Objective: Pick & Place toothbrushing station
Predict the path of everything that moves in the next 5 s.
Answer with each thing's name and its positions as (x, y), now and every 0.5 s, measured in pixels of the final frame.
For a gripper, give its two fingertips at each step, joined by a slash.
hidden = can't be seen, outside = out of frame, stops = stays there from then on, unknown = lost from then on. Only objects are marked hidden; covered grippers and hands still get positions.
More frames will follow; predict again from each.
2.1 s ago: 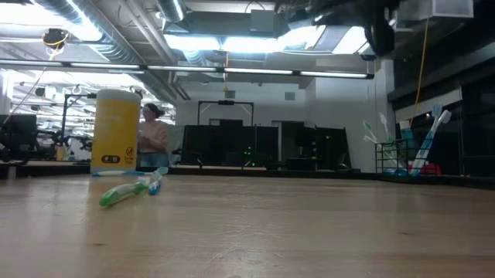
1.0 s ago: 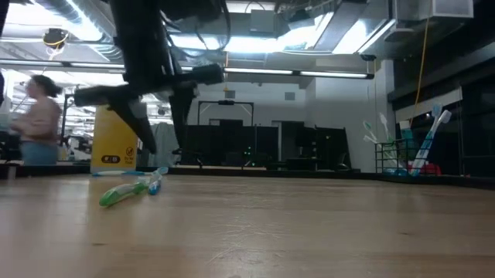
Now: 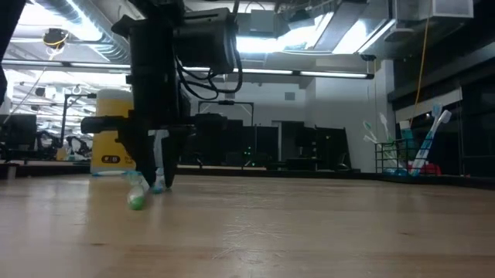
blue and white toothbrush: (159, 183) (207, 152) hidden hidden hidden hidden hidden hidden (312, 17) (329, 43) (381, 73)
green and white toothbrush: (137, 192) (65, 188) (69, 189) (70, 189) (68, 189) (67, 189) stops
robot's left gripper: (158, 185)/(171, 185) (209, 150)/(210, 150) outside outside outside outside outside outside outside outside outside
robot's right gripper: outside outside outside outside outside outside outside outside outside (313, 25)/(313, 26) (375, 50)/(376, 50)

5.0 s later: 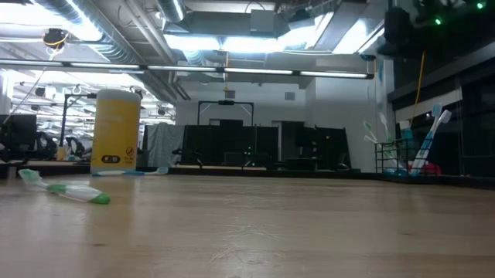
blue and white toothbrush: (381, 73) (412, 92) (419, 100) (414, 116) (418, 131) (425, 137) stops
green and white toothbrush: (64, 189) (64, 189) (64, 189) (64, 189) (64, 189) (64, 189) (64, 189) (66, 189) (70, 188) (73, 188) (78, 187)
robot's left gripper: outside outside outside outside outside outside (53, 85)/(70, 80) (65, 132)/(86, 130) (58, 168)/(86, 167) (87, 190)/(114, 188) (77, 151)/(104, 151)
robot's right gripper: (375, 50)/(376, 50) (410, 72)/(411, 72) (416, 78)/(418, 78) (410, 91)/(412, 91) (402, 101)/(415, 100) (348, 41)/(349, 52) outside outside outside outside outside

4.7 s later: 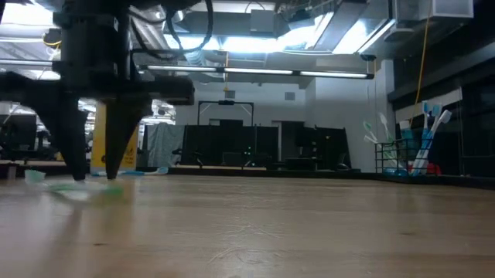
green and white toothbrush: (75, 188) (79, 187) (83, 186) (110, 184) (135, 182) (135, 182) (135, 182) (129, 182) (155, 145) (233, 55) hidden
robot's left gripper: (88, 179)/(115, 178) (69, 164)/(98, 165) (96, 202)/(123, 203) (201, 164)/(215, 161) (183, 116)/(190, 114) (137, 139)/(121, 138) (147, 168)/(134, 170) (131, 185)/(119, 187) (132, 189)/(132, 189) (252, 77)/(252, 76) outside

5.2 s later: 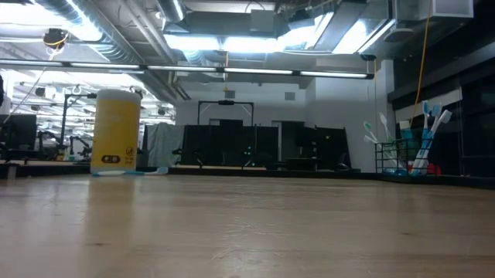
green and white toothbrush: hidden hidden hidden hidden hidden (350, 19) (367, 57) (380, 84) (382, 101) (377, 109) (372, 106)
robot's right gripper: outside outside outside outside outside outside (365, 53)/(366, 53) (381, 72)/(382, 72) (382, 82)/(383, 82) (379, 99)/(380, 99) (370, 89)/(372, 89)

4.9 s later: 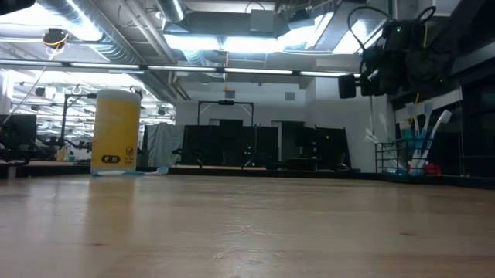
green and white toothbrush: (371, 104) (376, 113) (378, 120) (383, 124) (377, 120) (378, 124) (379, 131) (380, 134) (380, 137) (378, 141) (378, 141)
robot's right gripper: (369, 87)/(370, 87) (372, 96)/(373, 96) (374, 105)/(376, 105) (377, 110)/(378, 110) (372, 105)/(375, 105) (373, 107)/(376, 106) (373, 116)/(378, 115) (375, 117)/(383, 116) (368, 122)/(375, 121) (327, 108)/(333, 110) (328, 49)/(330, 63)

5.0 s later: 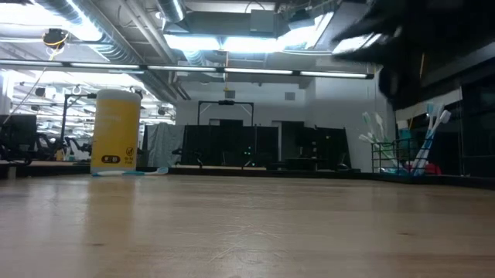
robot's left gripper: outside outside outside outside outside (170, 3)/outside outside outside outside outside outside
robot's right gripper: (328, 49)/(330, 63) outside outside outside outside outside outside outside outside outside outside

